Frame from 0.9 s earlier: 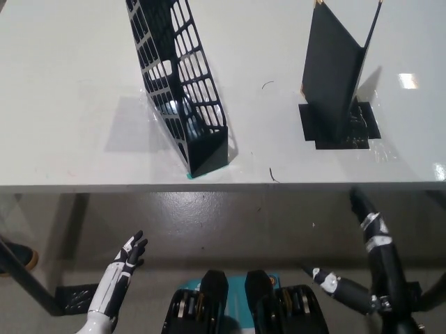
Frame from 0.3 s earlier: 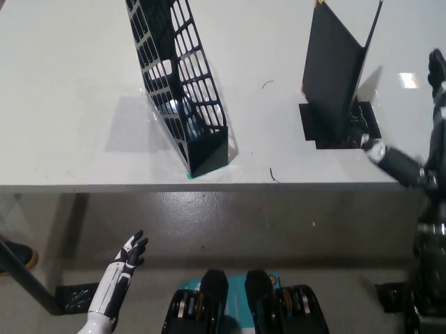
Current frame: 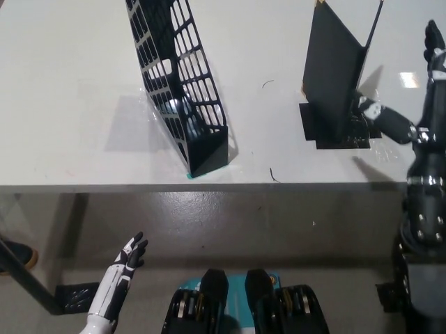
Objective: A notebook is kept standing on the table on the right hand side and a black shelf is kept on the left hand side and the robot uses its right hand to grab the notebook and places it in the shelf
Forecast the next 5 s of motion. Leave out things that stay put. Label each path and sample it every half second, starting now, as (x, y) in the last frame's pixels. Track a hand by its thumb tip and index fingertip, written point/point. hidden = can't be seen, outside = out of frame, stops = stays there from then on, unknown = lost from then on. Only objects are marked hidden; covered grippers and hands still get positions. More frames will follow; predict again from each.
black notebook: (336, 70) (336, 70) (353, 68) (348, 68) (352, 26) (342, 21) hidden hidden (185, 1) (187, 14) (187, 43)
left robot hand: (145, 250)/(141, 232) (146, 252)/(142, 234) (146, 254)/(143, 236) (141, 255)/(139, 237) (140, 257)/(137, 239) (141, 260)/(137, 243) (141, 260)/(137, 242) (142, 258)/(138, 240) (144, 261)/(141, 244) (145, 265)/(142, 247) (145, 265)/(143, 247)
right robot hand: (353, 93)/(431, 20) (326, 65)/(391, 5) (343, 60)/(382, 38) (349, 53)/(372, 44) (356, 1)/(382, 0) (340, 0)/(373, 0) outside outside (174, 0)/(202, 0) (167, 2)/(195, 0) (161, 12)/(193, 0)

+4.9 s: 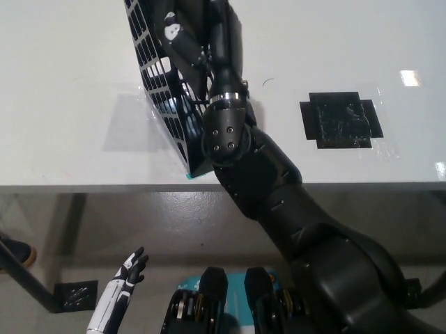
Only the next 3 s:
black notebook: (188, 38) (180, 64) (177, 75) stops
left robot hand: (145, 265)/(143, 247) (145, 265)/(143, 247) (146, 266)/(144, 247) (147, 260)/(145, 242) (151, 246)/(149, 228) (155, 232)/(154, 215) (155, 235)/(154, 218)
right robot hand: (169, 11)/(195, 0) (129, 15)/(186, 0) outside (309, 11)/(420, 0) (312, 107)/(403, 67) (310, 242)/(368, 165) (283, 267)/(316, 199)

